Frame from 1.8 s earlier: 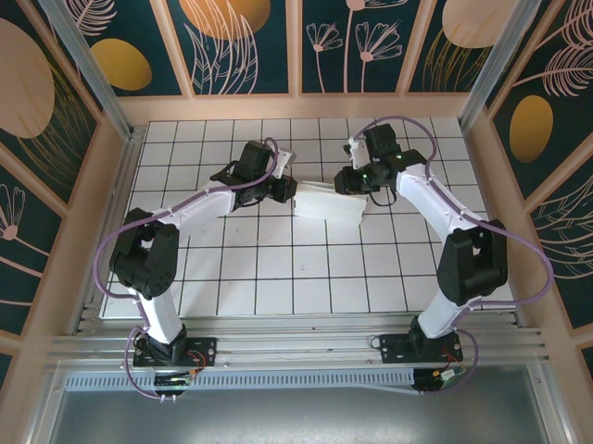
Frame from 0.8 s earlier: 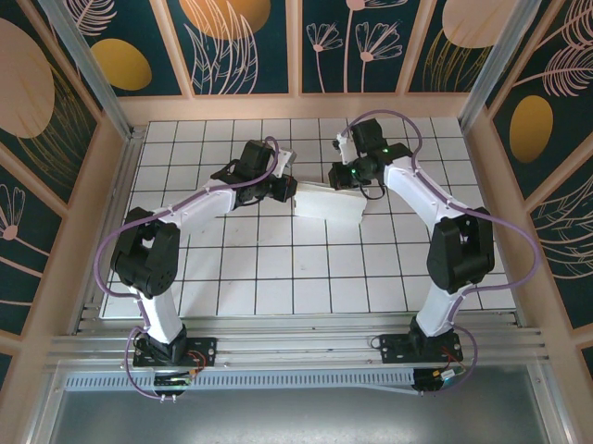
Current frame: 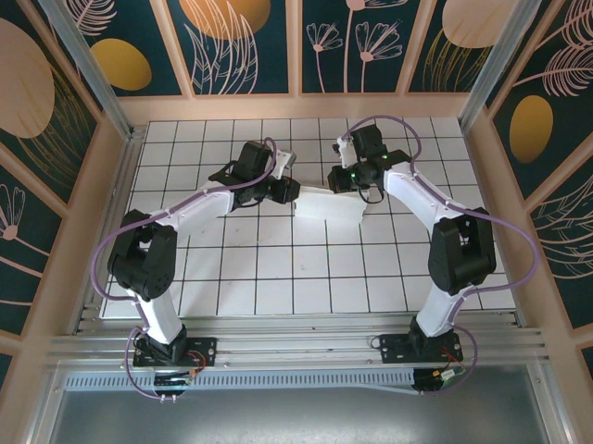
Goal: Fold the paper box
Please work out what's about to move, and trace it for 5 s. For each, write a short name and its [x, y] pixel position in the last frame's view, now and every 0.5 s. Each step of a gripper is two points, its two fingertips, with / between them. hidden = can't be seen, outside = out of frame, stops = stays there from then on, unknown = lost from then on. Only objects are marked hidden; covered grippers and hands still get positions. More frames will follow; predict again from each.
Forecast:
white paper box: [330, 204] [326, 217] [323, 229] [321, 237] [322, 234] [323, 230] [321, 229] [321, 225] [320, 220] [320, 216] [326, 208]
robot's left gripper: [295, 189]/[299, 190] [294, 183]/[301, 186] [279, 196]/[286, 197] [272, 224]/[279, 223] [282, 241]/[288, 240] [284, 235]/[290, 234] [281, 212]/[293, 211] [287, 218]/[300, 217] [280, 212]/[294, 210] [287, 214]/[299, 211] [290, 206]/[294, 202]
robot's right gripper: [330, 185]/[331, 185] [331, 193]/[332, 193] [342, 205]/[350, 205] [341, 253]/[349, 259] [341, 259]/[347, 265] [350, 238]/[359, 244] [353, 234]/[363, 240] [354, 231]/[355, 232] [356, 228]/[356, 229] [354, 227]/[354, 227] [356, 224]/[357, 224]

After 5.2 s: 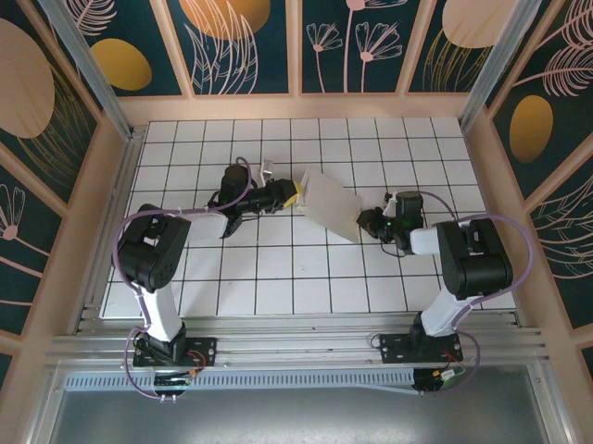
white paper box: [330, 203] [364, 199] [367, 201] [357, 201] [340, 198] [327, 189] [320, 184] [318, 182] [317, 185] [318, 195] [317, 196]
robot's left gripper: [299, 194]/[301, 190] [314, 195]/[323, 191] [331, 173]/[343, 174] [350, 178]/[368, 180] [343, 182]/[357, 184] [323, 172]/[334, 172] [314, 166]/[323, 163] [308, 165]/[317, 159] [269, 146]/[290, 140] [239, 167]/[269, 192] [263, 204]/[282, 231]
robot's right gripper: [357, 221]/[359, 222] [356, 224]/[358, 227] [361, 227]/[365, 230] [359, 213]/[364, 215] [350, 207]/[355, 209] [348, 190]/[361, 193] [311, 214]/[342, 204] [314, 195]/[333, 190] [325, 191]/[332, 188] [319, 193]/[321, 186] [322, 196]/[322, 190]

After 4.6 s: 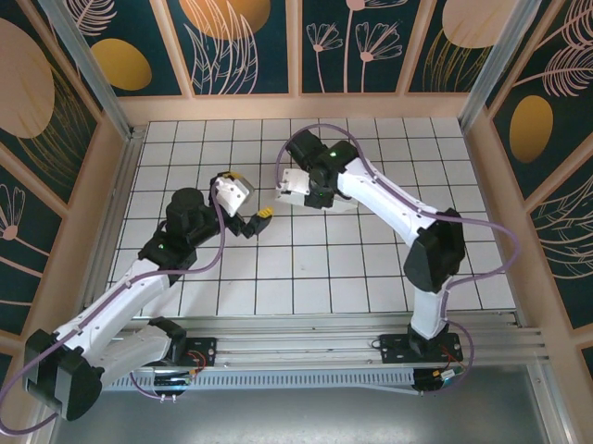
white paper box: [318, 197] [317, 196] [316, 194] [315, 191] [314, 187] [317, 185] stops
robot's left gripper: [243, 179]/[270, 206] [264, 206]/[283, 231] [265, 194]/[286, 216] [261, 185]/[284, 204] [254, 147]/[270, 152] [269, 165]/[277, 174] [272, 163]/[279, 170] [278, 168]/[281, 170] [282, 168]/[283, 169] [285, 167]/[285, 167] [285, 172]/[286, 172]
robot's right gripper: [317, 198]/[318, 192] [321, 197]/[322, 189] [309, 192]/[310, 176] [308, 187]/[309, 173] [307, 185]/[308, 175] [309, 183]/[310, 174] stops

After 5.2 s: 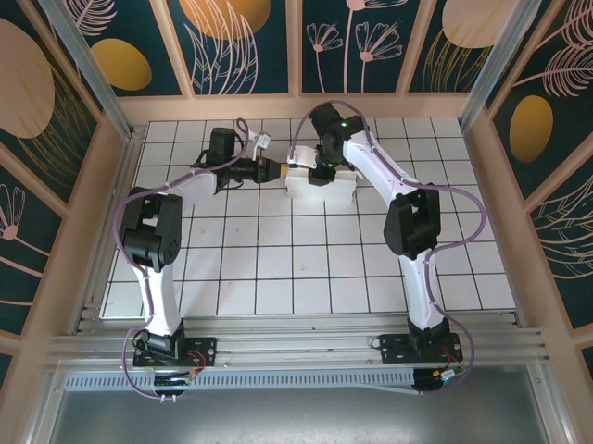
robot's right gripper: [312, 181]/[313, 175] [307, 180]/[308, 164] [296, 167]/[302, 148] [380, 153]/[390, 154] [364, 173]/[369, 173] [361, 170]/[363, 171] [362, 168]/[362, 168] [362, 170]/[362, 170] stops

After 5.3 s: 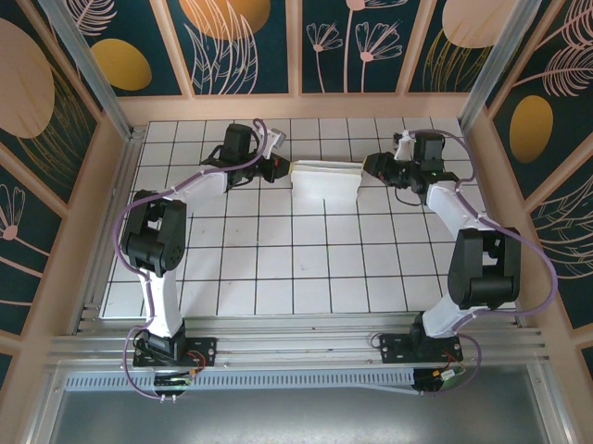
robot's right gripper: [363, 164]/[368, 168] [360, 162]/[363, 166] [361, 164]/[361, 164] [362, 166]/[363, 166] [366, 170]/[369, 174] [366, 178]/[370, 186] [366, 177]/[369, 184] [363, 167]/[364, 172] stops

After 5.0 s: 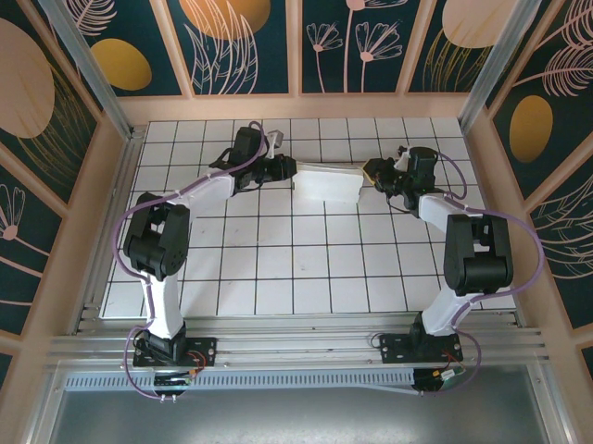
white paper box: [328, 182] [328, 182] [327, 181] [326, 181] [325, 181] [324, 181] [323, 182] [322, 183] [321, 186] [318, 206] [323, 218]
robot's left gripper: [292, 169]/[296, 168] [293, 168]/[294, 168] [275, 170]/[287, 166] [285, 161]/[295, 149] [287, 169]/[295, 158] [287, 168]/[293, 160] [285, 171]/[287, 168] [284, 172]/[286, 169] [285, 169]/[285, 169] [274, 203]/[274, 203] [264, 253]/[270, 247]
robot's right gripper: [362, 168]/[365, 173] [362, 168]/[365, 172] [362, 168]/[364, 172] [361, 168]/[364, 173] [358, 169]/[361, 173] [358, 169]/[361, 174] [357, 170]/[360, 174] [355, 174]/[360, 181] [355, 183]/[355, 184] [344, 211]/[345, 212] [354, 238]/[361, 243]

